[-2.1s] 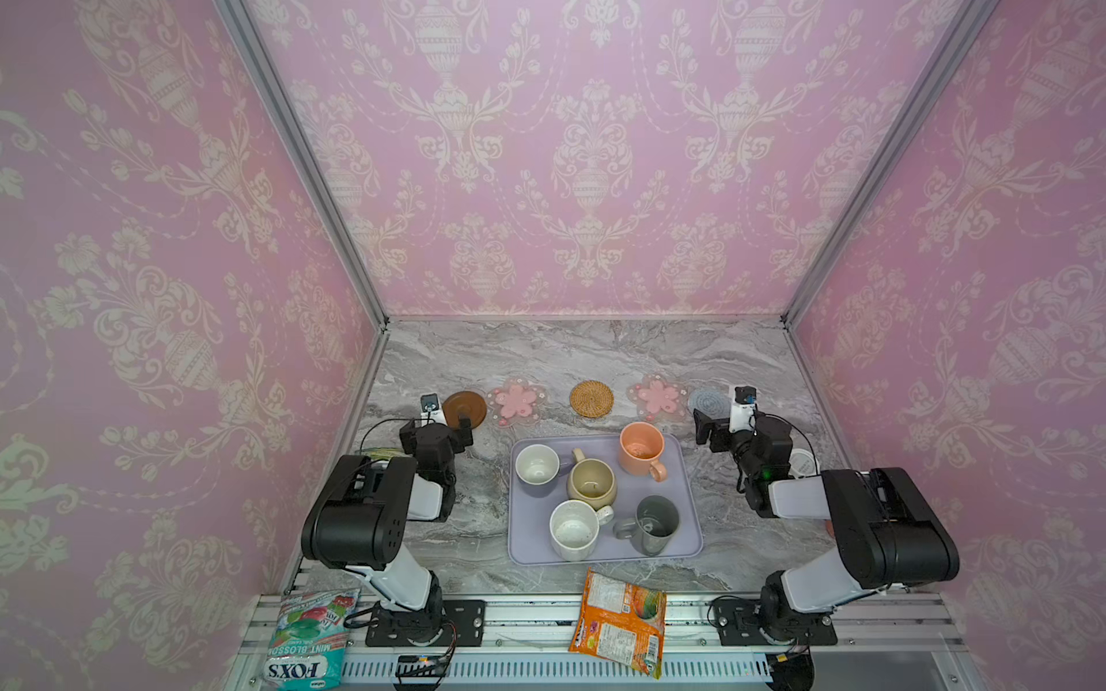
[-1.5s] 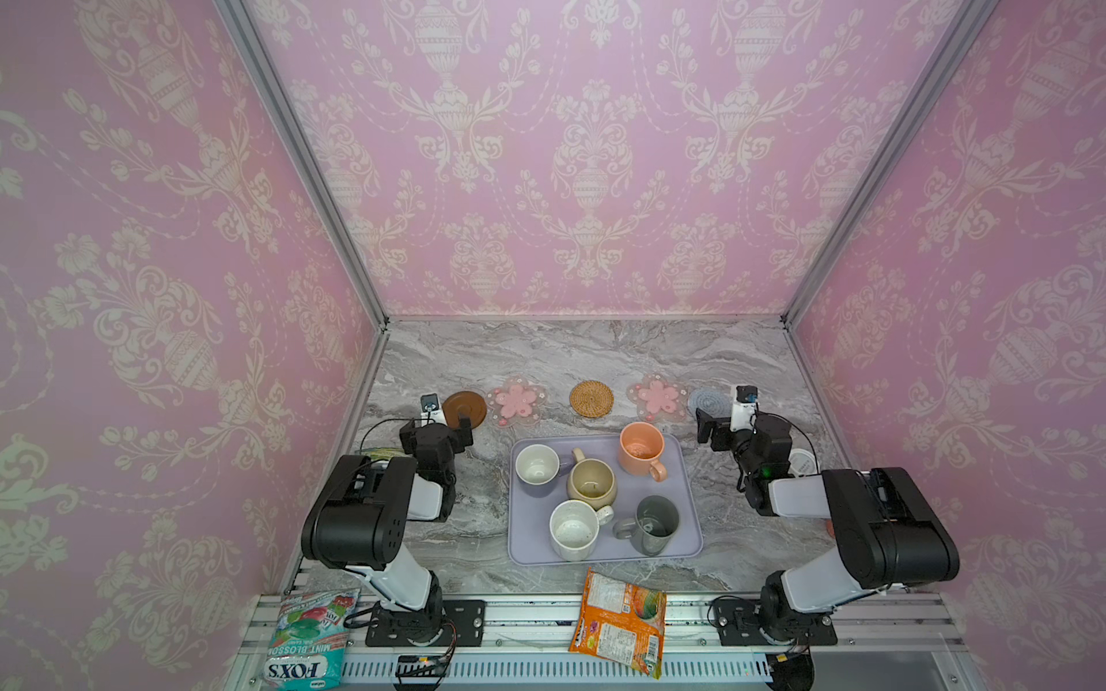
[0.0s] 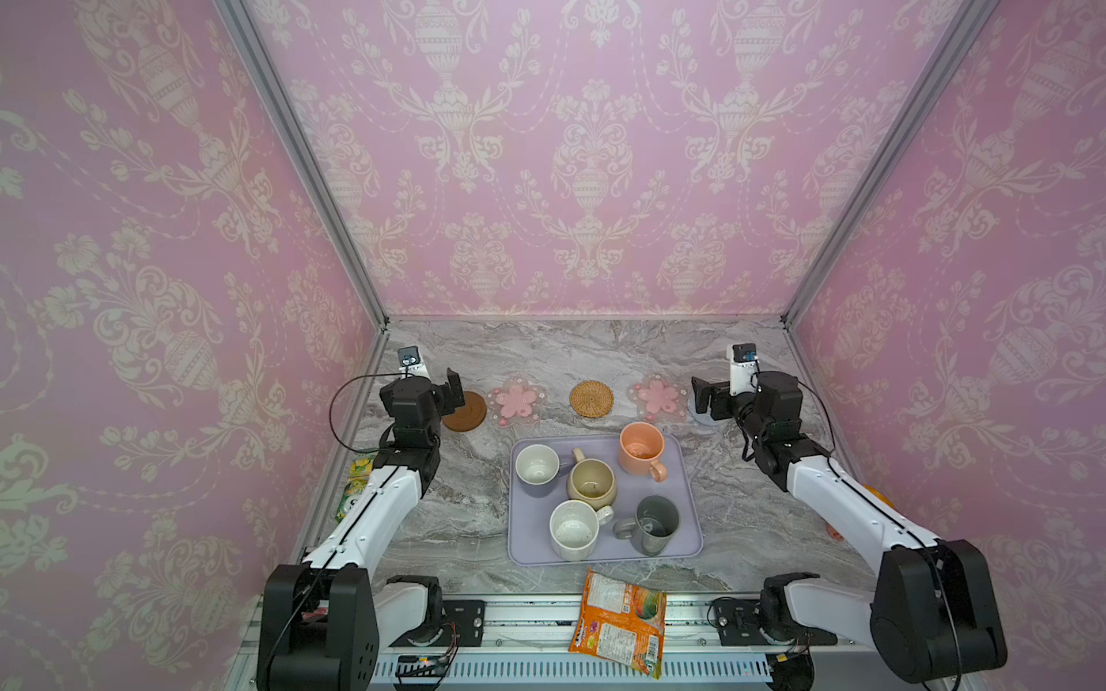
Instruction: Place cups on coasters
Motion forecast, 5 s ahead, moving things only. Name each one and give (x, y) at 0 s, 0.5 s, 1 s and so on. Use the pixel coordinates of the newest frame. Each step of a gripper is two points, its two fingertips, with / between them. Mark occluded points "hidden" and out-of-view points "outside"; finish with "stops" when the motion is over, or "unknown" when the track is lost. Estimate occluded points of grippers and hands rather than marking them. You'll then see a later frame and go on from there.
pink flower coaster: (517, 401) (517, 401) (517, 401) (517, 401) (517, 401) (517, 401) (517, 401) (517, 401) (517, 399) (518, 390) (524, 375)
robot's left gripper: (402, 381)/(448, 371) (425, 371)/(470, 365) (471, 374)/(494, 372) (488, 396)/(511, 392) (487, 407)/(508, 401) (489, 416)/(508, 408) (488, 417)/(508, 410) (493, 411)/(511, 403) (497, 405)/(515, 397) (499, 392)/(515, 384) (501, 378)/(515, 368)
robot's right gripper: (692, 379)/(735, 372) (660, 380)/(701, 366) (641, 392)/(680, 376) (607, 382)/(641, 367) (552, 403)/(580, 393) (538, 408)/(564, 402) (535, 414)/(562, 409) (532, 417)/(558, 413) (520, 409)/(546, 407) (517, 398)/(543, 397) (522, 372)/(545, 379)

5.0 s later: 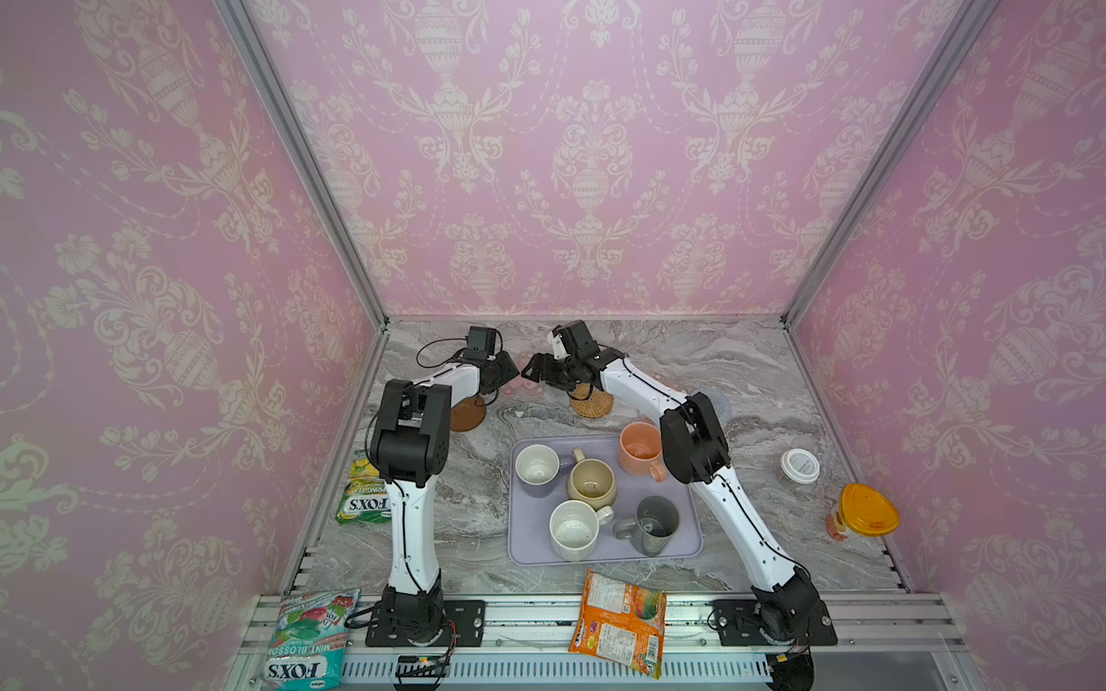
pink flower coaster: (524, 375) (527, 359) (528, 352) (527, 351) (527, 351) (527, 351) (527, 351) (527, 351) hidden (527, 351) (527, 351)
robot's left gripper: (501, 378)/(515, 368) (506, 363)/(518, 351) (507, 357)/(517, 345) (506, 355)/(516, 343) (498, 364)/(509, 350) (484, 365)/(500, 354) (470, 391)/(491, 384) (477, 394)/(498, 388) (556, 377)/(577, 376) (608, 379)/(627, 379) (619, 392)/(638, 391)
robot's right gripper: (522, 372)/(545, 379) (534, 346)/(550, 360) (537, 338)/(551, 353) (538, 334)/(551, 351) (538, 337)/(553, 354) (553, 321)/(575, 334) (617, 368)/(648, 371) (653, 392)/(687, 395) (670, 387)/(704, 395) (667, 404)/(696, 413) (661, 409)/(688, 419)

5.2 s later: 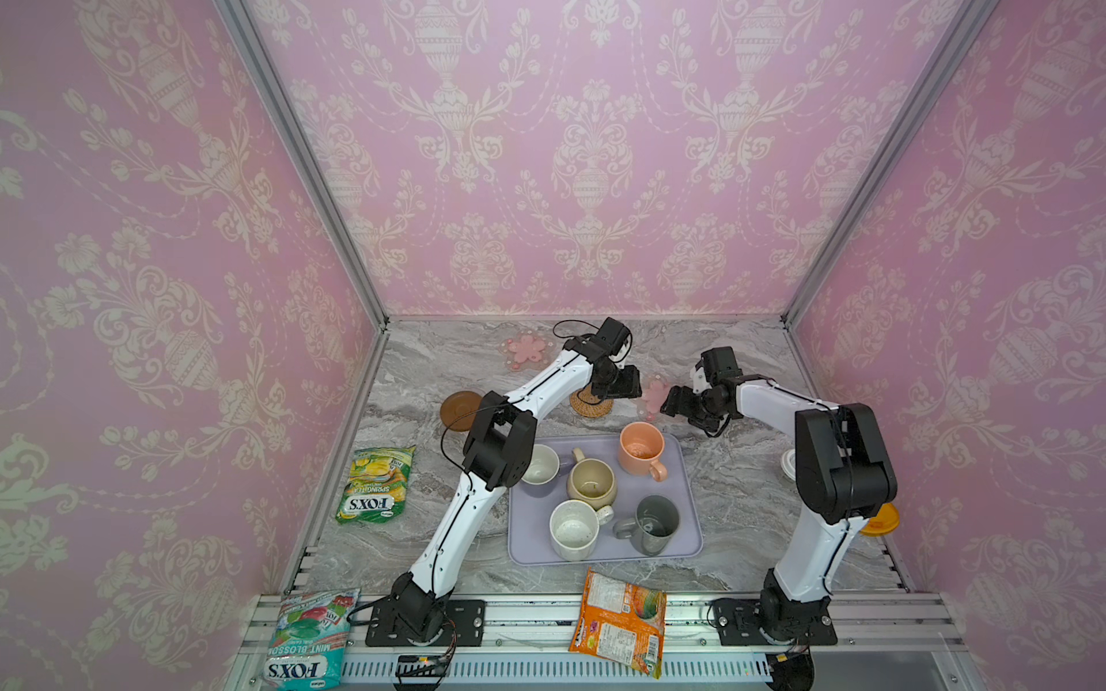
pink flower coaster: (657, 397) (656, 396) (653, 393) (644, 381) (635, 362) (633, 352) (637, 350) stops
robot's left gripper: (622, 395)/(640, 394) (627, 401)/(645, 400) (628, 402)/(646, 400) (623, 391)/(640, 386) (612, 366)/(627, 358) (614, 357)/(627, 349) (614, 356)/(627, 348) (620, 355)/(633, 346) (619, 352)/(632, 343) (619, 352)/(632, 343) (608, 357)/(624, 350)
robot's right gripper: (662, 410)/(690, 422) (661, 401)/(687, 414) (657, 394)/(681, 407) (647, 378)/(670, 392) (637, 358)/(658, 373) (634, 350)/(654, 366) (649, 347)/(668, 364) (649, 339)/(667, 356) (650, 340)/(667, 357) (655, 343)/(673, 360) (673, 351)/(695, 368)

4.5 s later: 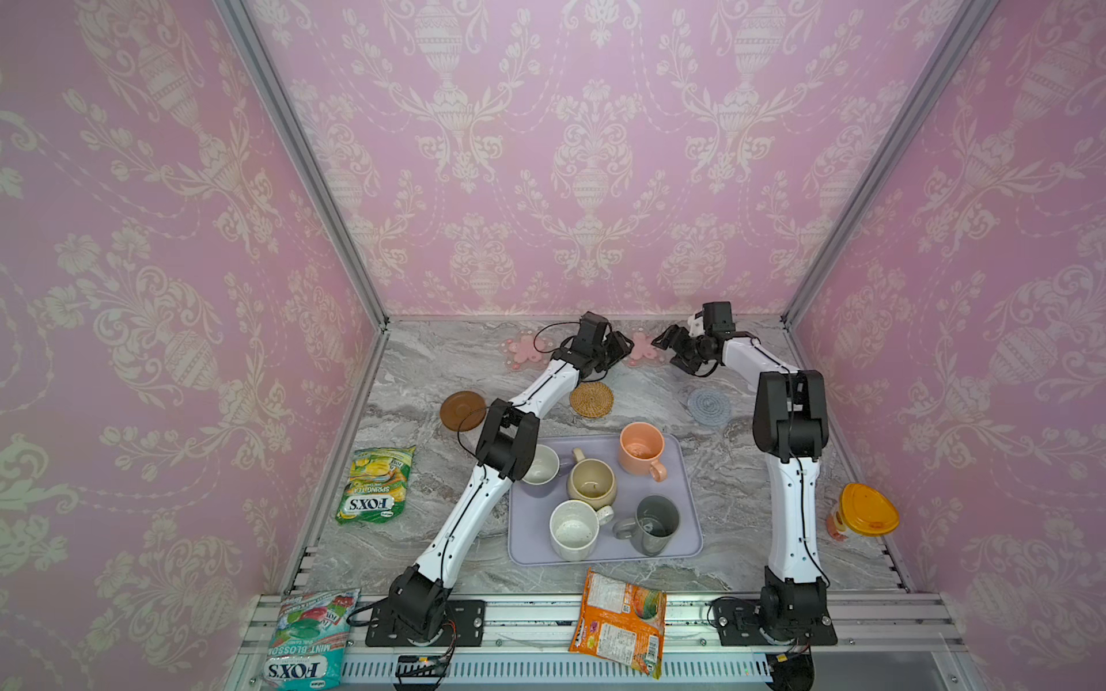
tan woven round coaster: (591, 399) (591, 399) (591, 399) (591, 399) (591, 399) (591, 399) (591, 398) (592, 390) (590, 377) stops
robot's left gripper: (619, 352)/(632, 343) (608, 357)/(624, 350) (565, 375)/(585, 372) (517, 391)/(535, 389) (583, 385)/(593, 385) (596, 397)/(601, 398) (592, 398)/(597, 399) (590, 387)/(595, 387) (589, 373)/(594, 373) (588, 371)/(594, 370) (585, 343)/(595, 343)
robot's right gripper: (655, 343)/(673, 360) (673, 351)/(695, 368) (691, 379)/(719, 393) (700, 409)/(726, 420) stops

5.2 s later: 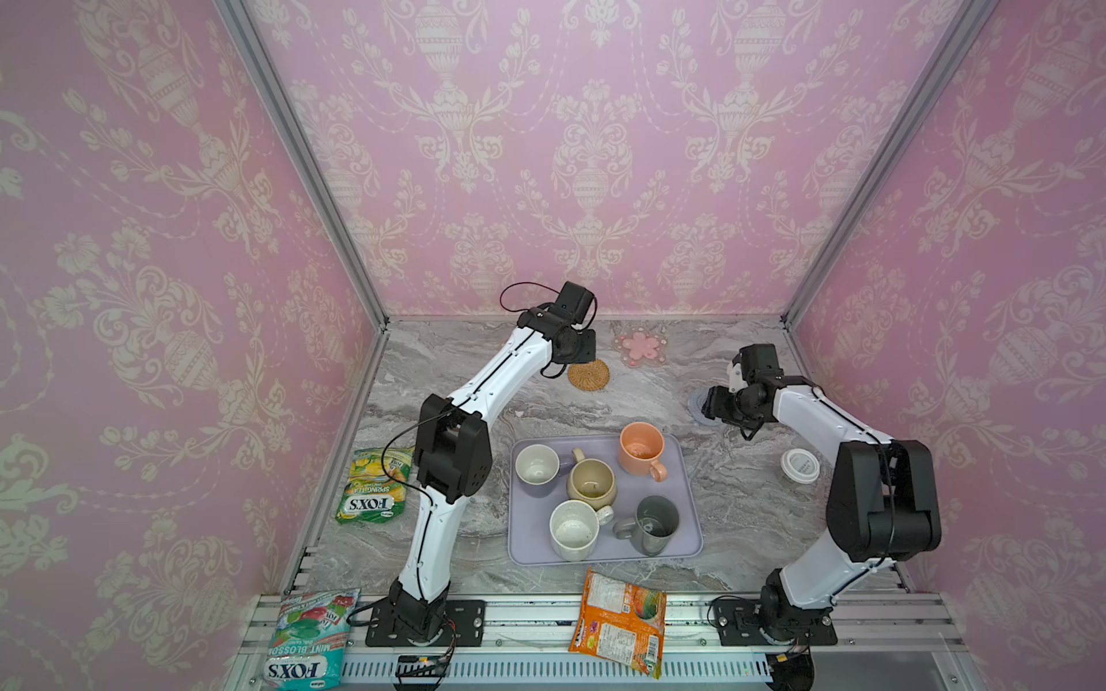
blue-grey round coaster: (709, 406) (709, 406) (709, 406) (709, 406) (709, 406) (708, 406) (706, 406) (694, 406) (677, 403) (665, 401) (662, 401)
robot's left gripper: (572, 355)/(582, 355) (501, 382)/(512, 379) (489, 393)/(503, 391) (484, 396)/(497, 393) (483, 397)/(496, 394) (482, 397)/(495, 394) (479, 397)/(493, 394) (475, 404)/(489, 400) (467, 406)/(481, 402) stops
robot's right gripper: (703, 410)/(727, 417) (695, 399)/(714, 405) (696, 403)/(716, 409) (698, 404)/(719, 410) (701, 411)/(721, 416) (705, 413)/(720, 417) (697, 417)/(712, 420) (680, 416)/(695, 417) (665, 410)/(680, 411) (653, 408)/(668, 408) (650, 410)/(664, 410)

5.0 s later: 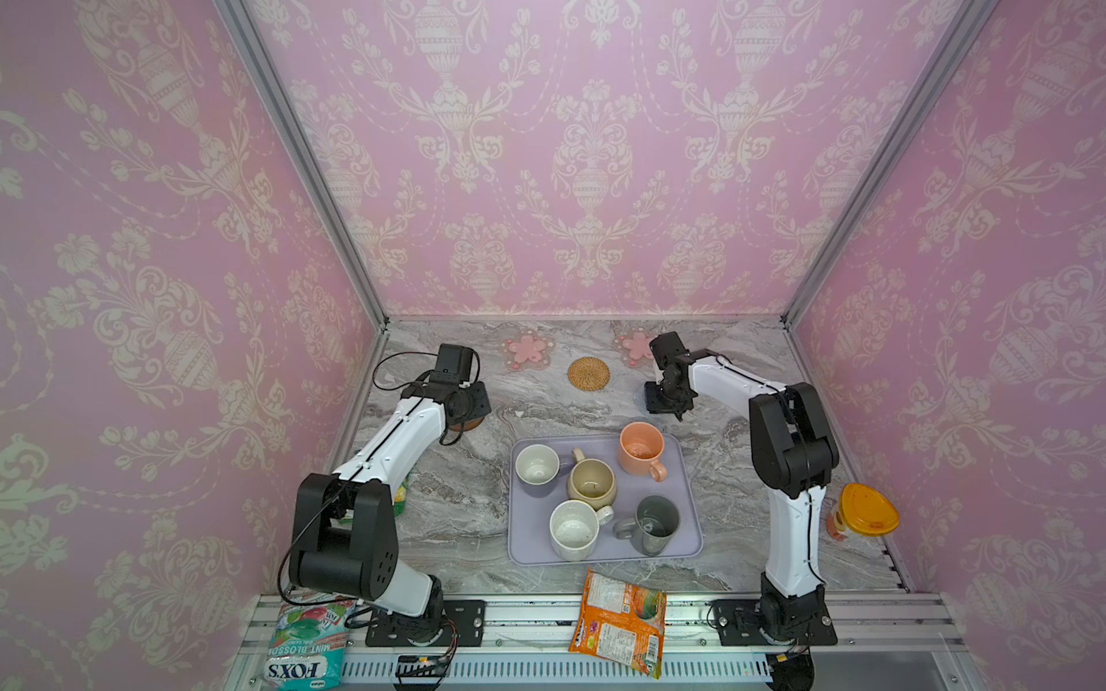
dark brown round coaster: (463, 409) (463, 409) (463, 409) (463, 409) (463, 409) (463, 409) (463, 409) (463, 409) (480, 407) (507, 402) (527, 399)
robot's left gripper: (466, 408)/(480, 404) (468, 409)/(482, 405) (468, 409)/(482, 405) (469, 414)/(484, 410) (467, 408)/(477, 405) (456, 406)/(456, 406) (460, 411)/(462, 410) (462, 413)/(468, 411) (478, 410)/(484, 408) (510, 402)/(516, 400) (531, 400)/(537, 398)
robot's right gripper: (650, 410)/(664, 410) (646, 411)/(661, 410) (655, 410)/(671, 410) (649, 412)/(670, 412) (659, 395)/(684, 396) (672, 395)/(699, 396) stops

